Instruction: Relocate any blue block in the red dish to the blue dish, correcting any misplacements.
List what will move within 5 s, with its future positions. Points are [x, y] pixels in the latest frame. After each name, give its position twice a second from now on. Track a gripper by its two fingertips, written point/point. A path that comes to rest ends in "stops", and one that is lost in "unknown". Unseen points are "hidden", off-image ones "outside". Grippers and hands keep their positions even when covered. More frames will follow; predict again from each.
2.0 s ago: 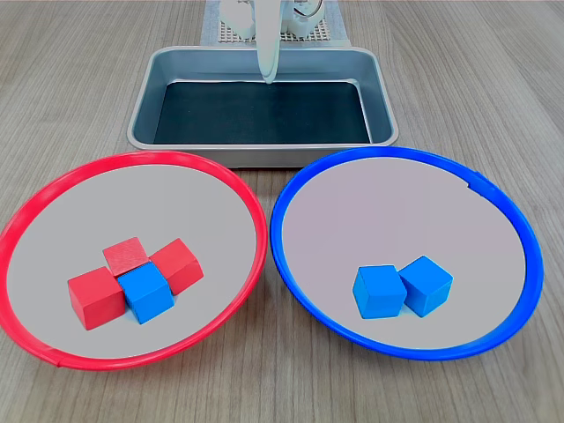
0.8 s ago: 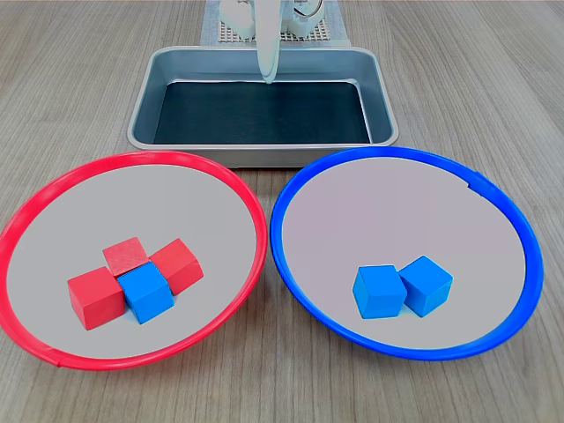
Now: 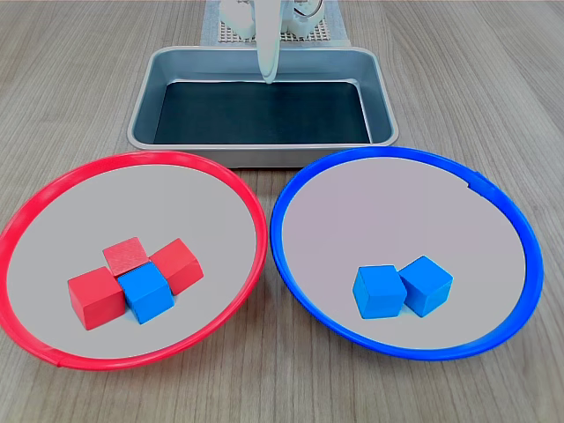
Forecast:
white robot gripper: [269, 83]/[266, 76] [271, 85]/[268, 78] outside [179, 42]/[189, 41] [179, 129]/[199, 121] [163, 154]/[187, 148] [148, 179]/[175, 174] [123, 202]/[168, 200] [114, 226]/[172, 227] [128, 252]/[192, 255] [137, 285]/[204, 288]

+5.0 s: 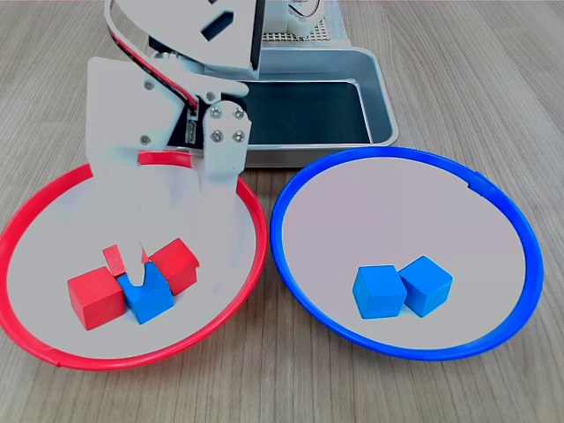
blue cube: [145, 293] [145, 293] [144, 292] [146, 291] [152, 287] [159, 282] [162, 282] [165, 281] [167, 280] [167, 278] [177, 263]
red cube: [97, 298] [97, 298] [97, 298] [97, 298] [96, 292] [94, 284] stops
red cube: [128, 262] [128, 262] [128, 261] [129, 260] [131, 258] [134, 256] [132, 253] [131, 251] [130, 248] [130, 245] [129, 242]
red cube: [176, 266] [176, 266] [176, 266] [173, 260] [173, 253] [175, 246] [175, 243] [175, 239] stops
white robot gripper: [137, 285]/[204, 288] [100, 293]/[176, 295] [99, 291]/[179, 293] [105, 296]/[182, 296] [115, 294]/[190, 294] [127, 290]/[199, 290] [131, 289]/[201, 290] [134, 288]/[203, 290] [137, 290]/[201, 292] [139, 292]/[197, 295] [151, 280]/[203, 284]

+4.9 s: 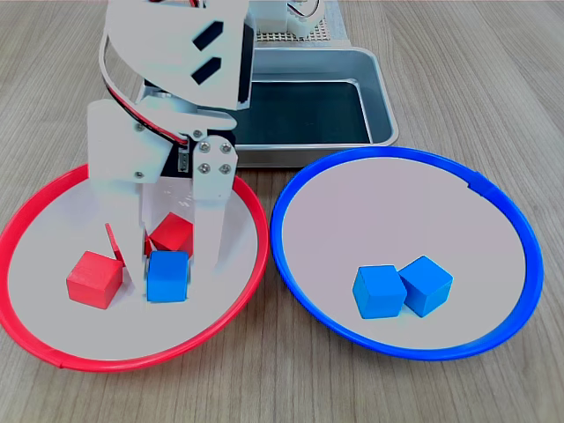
blue cube: [167, 277] [217, 210] [266, 144] [354, 108] [371, 176] [383, 223] [386, 237] [390, 245] stops
white robot gripper: [141, 293]/[193, 297] [191, 228]/[244, 233] [241, 163]/[294, 169] [329, 130]/[383, 134] [346, 189]/[397, 200] [358, 230]/[407, 244] [360, 243]/[413, 254] [353, 228]/[424, 249] [299, 114]/[325, 120] [269, 64]/[269, 60] [261, 72]/[259, 65]

